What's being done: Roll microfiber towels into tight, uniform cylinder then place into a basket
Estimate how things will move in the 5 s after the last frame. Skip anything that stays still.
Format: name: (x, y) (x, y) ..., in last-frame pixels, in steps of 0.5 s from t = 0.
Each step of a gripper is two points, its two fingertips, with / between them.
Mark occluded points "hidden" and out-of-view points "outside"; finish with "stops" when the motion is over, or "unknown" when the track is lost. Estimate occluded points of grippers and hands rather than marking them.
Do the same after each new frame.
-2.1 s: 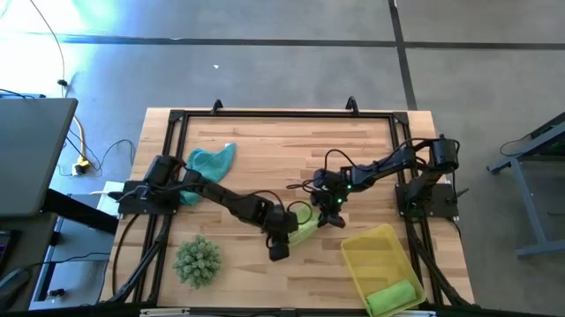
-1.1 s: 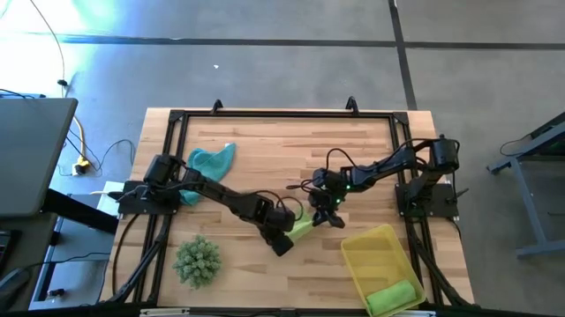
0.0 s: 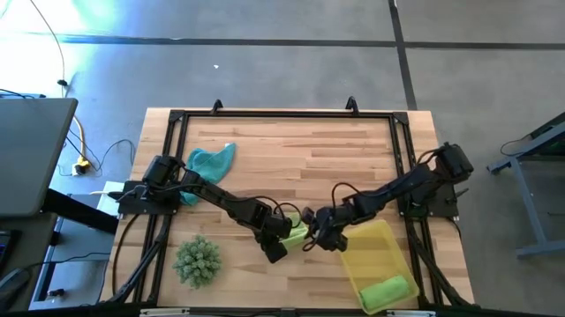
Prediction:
light green towel: (290, 230) (290, 229) (290, 230) (290, 229) (290, 229) (290, 227) (290, 213) (291, 206) (294, 205) (294, 202) (294, 201)
yellow basket: (377, 266) (365, 265) (364, 276) stops
bright green rolled towel: (385, 292) (366, 294) (355, 303) stops
robot's left gripper: (272, 243)/(272, 243) (272, 243)/(272, 243) (272, 243)/(272, 243) (272, 243)/(272, 243) (272, 242)/(272, 243) (271, 238)/(272, 238) (274, 225)/(274, 225) (276, 218)/(276, 218) (275, 212)/(277, 216) (279, 207)/(280, 213) (284, 202)/(285, 207)
robot's right gripper: (310, 242)/(304, 238) (305, 234)/(300, 230) (322, 233)/(317, 228) (334, 231)/(330, 224) (301, 241)/(298, 235) (299, 238)/(296, 232) (301, 221)/(298, 215) (307, 214)/(303, 206) (307, 207)/(306, 206) stops

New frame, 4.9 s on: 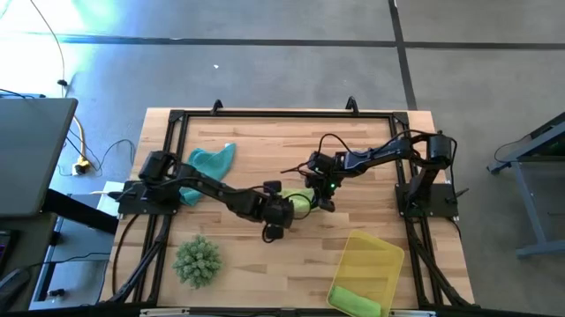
light green towel: (294, 201) (295, 200) (295, 194) (294, 192) (293, 190) (292, 188) (294, 190) stops
robot's left gripper: (285, 205)/(285, 210) (280, 207)/(281, 211) (279, 204)/(279, 204) (277, 201)/(277, 201) (276, 202)/(276, 203) (270, 198)/(271, 203) (285, 194)/(285, 200) (286, 186)/(286, 192) (283, 198)/(283, 201) (281, 195)/(282, 196) (282, 195)/(282, 196)
robot's right gripper: (311, 207)/(311, 207) (311, 206)/(310, 204) (313, 196)/(309, 188) (309, 199)/(304, 192) (308, 197)/(305, 189) (307, 192)/(307, 191) (311, 195)/(310, 194) (311, 195)/(311, 194) (311, 194)/(310, 190) (313, 188)/(311, 181) (310, 192)/(307, 184)

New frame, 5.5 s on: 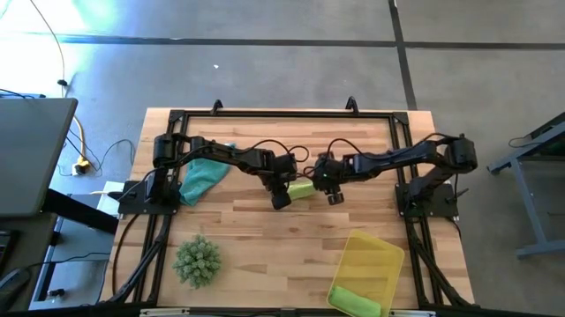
light green towel: (297, 190) (297, 191) (297, 191) (296, 190) (294, 188) (294, 188) (294, 188) (306, 188) (329, 208) (351, 235) (372, 249)
robot's left gripper: (282, 194)/(282, 195) (282, 194)/(282, 195) (282, 194)/(282, 195) (282, 194)/(283, 195) (281, 192)/(282, 192) (276, 192)/(277, 193) (272, 178)/(273, 183) (261, 169)/(264, 175) (267, 166)/(271, 171) (271, 168)/(275, 173) (275, 175)/(279, 180)
robot's right gripper: (319, 185)/(317, 175) (314, 197)/(312, 187) (307, 197)/(305, 187) (305, 196)/(303, 186) (305, 194)/(304, 187) (304, 191)/(304, 190) (305, 191)/(305, 191) (320, 185)/(320, 185) (342, 208)/(342, 207) (367, 241)/(367, 240) (380, 267)/(380, 266)

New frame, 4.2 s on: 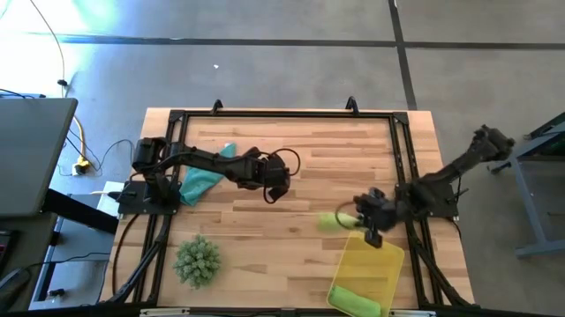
light green towel: (339, 221) (360, 244) (380, 251) (375, 230) (371, 226) (366, 222) (357, 219) stops
yellow basket: (366, 275) (367, 276) (378, 281) (370, 232) (369, 225) (368, 223) (365, 219) stops
bright green rolled towel: (356, 302) (357, 302) (358, 306) (346, 245) (345, 232) (344, 232) (341, 229) (339, 226) (339, 226) (340, 226) (342, 229)
robot's left gripper: (270, 166)/(274, 171) (272, 171)/(276, 175) (276, 176)/(280, 181) (277, 175)/(281, 180) (278, 175)/(281, 180) (278, 176)/(282, 181) (278, 176)/(282, 181) (278, 176)/(281, 181) (279, 176)/(282, 181) (283, 177)/(287, 182) (279, 178)/(282, 183)
robot's right gripper: (353, 222)/(353, 222) (372, 250)/(372, 250) (385, 258)/(385, 258) (385, 227)/(386, 226) (386, 222)/(386, 222) (380, 223)/(380, 223) (365, 224)/(366, 223) (352, 225)/(357, 223) (359, 231)/(366, 225) (348, 202)/(355, 197) (328, 191)/(335, 186)

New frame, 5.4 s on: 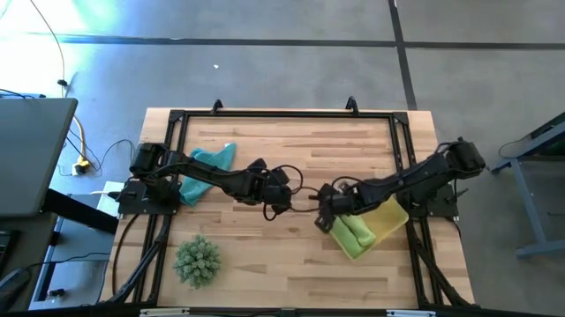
light green towel: (357, 226) (374, 252) (376, 254) (378, 254) (384, 258) stops
yellow basket: (365, 220) (379, 246) (379, 245) (380, 245) (385, 249) (388, 251) stops
bright green rolled towel: (345, 235) (370, 270) (370, 270) (374, 272) (386, 277) stops
teal towel: (205, 172) (205, 172) (205, 172) (205, 172) (205, 172) (205, 172) (205, 172) (205, 172) (219, 177) (275, 193) (276, 192)
robot's left gripper: (278, 178)/(281, 183) (278, 179)/(281, 184) (278, 179)/(281, 184) (278, 179)/(281, 184) (278, 179)/(281, 184) (266, 168)/(269, 173) (228, 154)/(233, 157) (214, 169)/(217, 171) (236, 178)/(237, 178) (289, 199)/(289, 199) (298, 207)/(298, 208)
robot's right gripper: (318, 212)/(323, 205) (341, 258)/(342, 250) (361, 282)/(361, 273) (332, 250)/(333, 241) (354, 273)/(353, 264) (337, 254)/(334, 244) (319, 206)/(320, 197) (323, 199)/(324, 190) (325, 199)/(325, 190) (327, 198)/(326, 189) (322, 197)/(323, 188)

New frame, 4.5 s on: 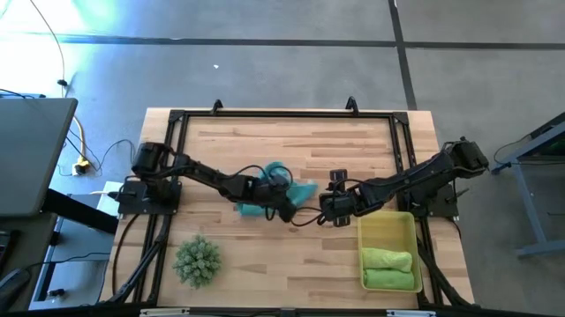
teal towel: (275, 193) (276, 192) (277, 191) (277, 191) (278, 191) (279, 192) (281, 194) (283, 197) stops
robot's left gripper: (289, 199)/(289, 199) (298, 207)/(298, 208) (293, 208)/(293, 209) (293, 208)/(293, 209) (293, 214)/(293, 215) (292, 213)/(293, 213) (296, 201)/(296, 202) (306, 211)/(306, 219) (305, 213)/(304, 222) (297, 222)/(296, 230) (282, 209)/(283, 216)
robot's right gripper: (327, 198)/(326, 189) (322, 197)/(323, 188) (313, 190)/(313, 182) (310, 189)/(310, 181) (310, 195)/(309, 189) (310, 194)/(310, 193) (317, 205)/(317, 205) (314, 209)/(314, 209) (312, 200)/(312, 200) stops

